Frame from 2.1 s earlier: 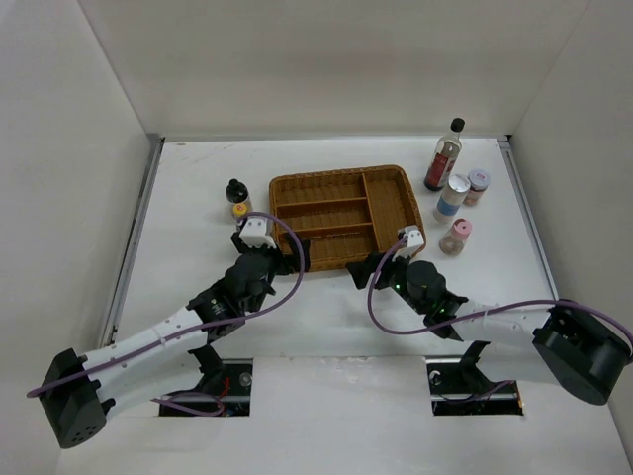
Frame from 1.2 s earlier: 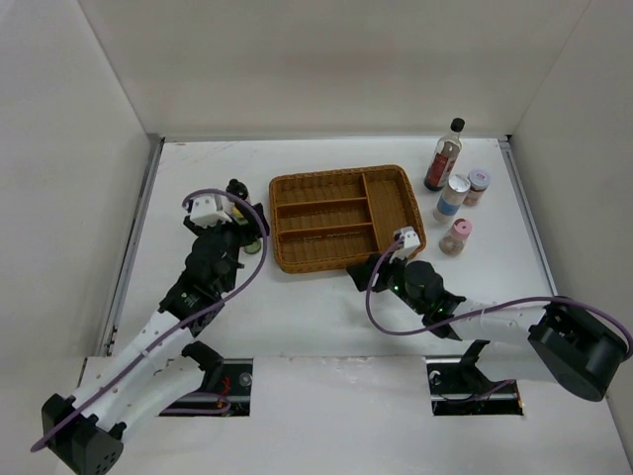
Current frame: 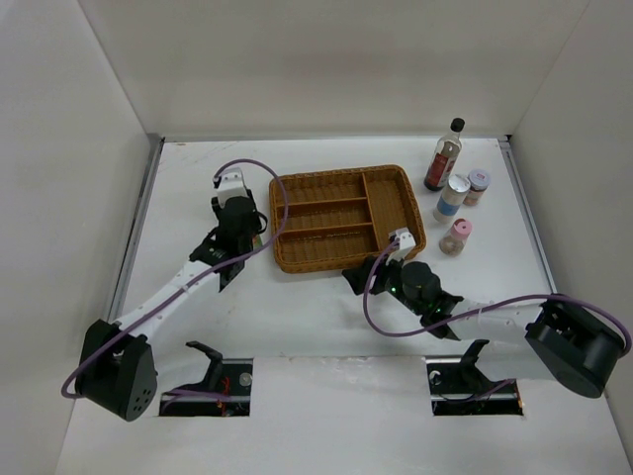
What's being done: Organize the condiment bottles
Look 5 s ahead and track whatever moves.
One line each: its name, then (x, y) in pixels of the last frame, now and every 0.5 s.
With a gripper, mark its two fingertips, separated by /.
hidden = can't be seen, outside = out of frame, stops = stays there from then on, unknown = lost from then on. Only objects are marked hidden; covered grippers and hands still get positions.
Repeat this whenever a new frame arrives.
yellow-capped sauce bottle: (249, 227) (263, 207) (286, 181) (296, 178) stops
robot's left gripper: (236, 211)/(248, 208) (244, 162)/(257, 160) (281, 147)/(293, 147) (287, 159)/(300, 158) (272, 157)/(303, 154) (226, 187)/(257, 178) (225, 200)/(249, 192) (225, 202)/(245, 196) (275, 206)/(296, 205) (284, 213)/(304, 213) (272, 202)/(308, 198)
robot's right gripper: (342, 271)/(364, 264) (342, 271)/(363, 264) (342, 271)/(363, 264) (343, 270)/(364, 263) (343, 270)/(365, 263) (342, 270)/(366, 262) (342, 270)/(366, 262) (342, 271)/(366, 264) (345, 271)/(361, 266) (353, 268)/(355, 267) (354, 262)/(354, 262)

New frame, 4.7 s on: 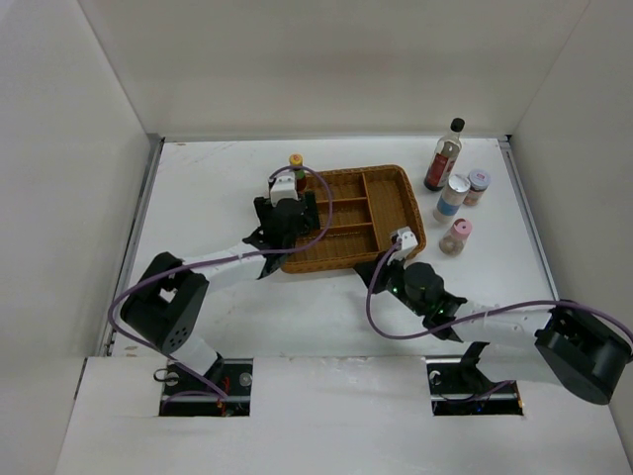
tall clear bottle with red label: (444, 156) (444, 156) (444, 156) (444, 156) (444, 156) (446, 149) (424, 137) (400, 146) (389, 161) (385, 166) (385, 167)
robot's left gripper: (278, 212)/(311, 210) (254, 194)/(291, 186) (223, 231)/(255, 214) (220, 249)/(248, 231) (225, 246)/(252, 228) (227, 246)/(254, 229) stops
robot's right gripper: (354, 265)/(354, 265) (357, 263)/(357, 263) (383, 176)/(399, 179) (429, 130)/(461, 140) (441, 128)/(467, 135) (447, 127)/(459, 130) (427, 107)/(440, 108) (397, 118)/(410, 118) (390, 139)/(402, 139) (381, 142)/(400, 143) (396, 139)/(427, 145)

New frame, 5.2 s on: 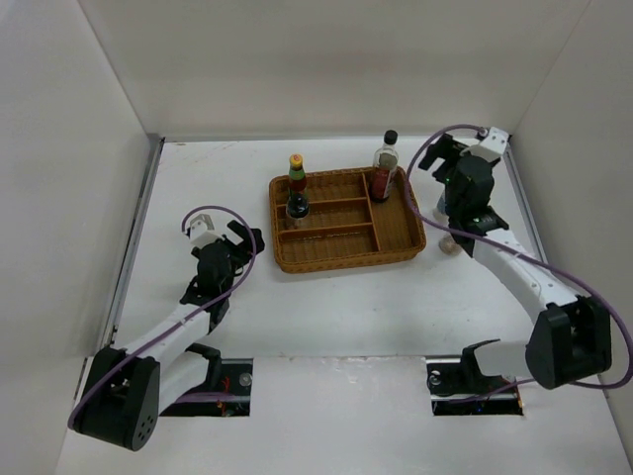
silver-lidded shaker with blue label: (451, 198) (451, 198) (451, 198) (430, 186) (400, 194) (391, 199) stops
robot's right gripper: (431, 145)/(462, 158) (440, 181)/(469, 195) (448, 178)/(469, 187) (431, 158)/(454, 166) (392, 183)/(414, 187) (380, 182)/(408, 186) (436, 183)/(468, 198) (447, 224)/(472, 235) (442, 205)/(462, 214) (393, 221)/(413, 225) (394, 209)/(424, 216)

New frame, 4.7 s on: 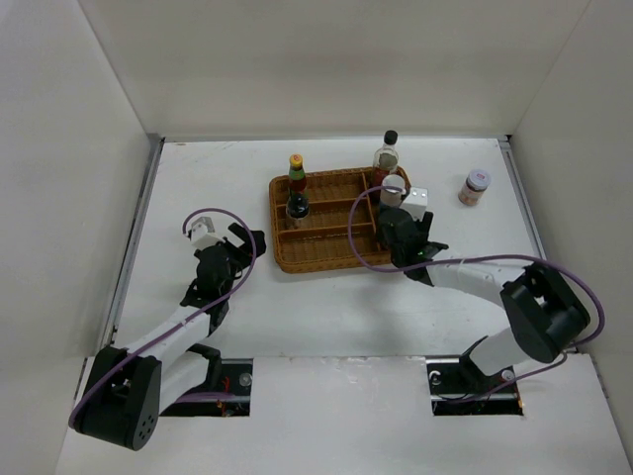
short jar with pale lid: (475, 187) hidden hidden hidden hidden hidden hidden hidden hidden hidden (354, 208)
robot's right gripper: (386, 225)/(413, 229) (451, 180)/(480, 198) (469, 160)/(496, 177) (468, 178)/(486, 188) (460, 169)/(482, 179) (361, 166)/(386, 166) (343, 195)/(365, 193) (342, 193)/(365, 193) (348, 202)/(370, 201) (343, 208)/(370, 207) (386, 162)/(421, 168)

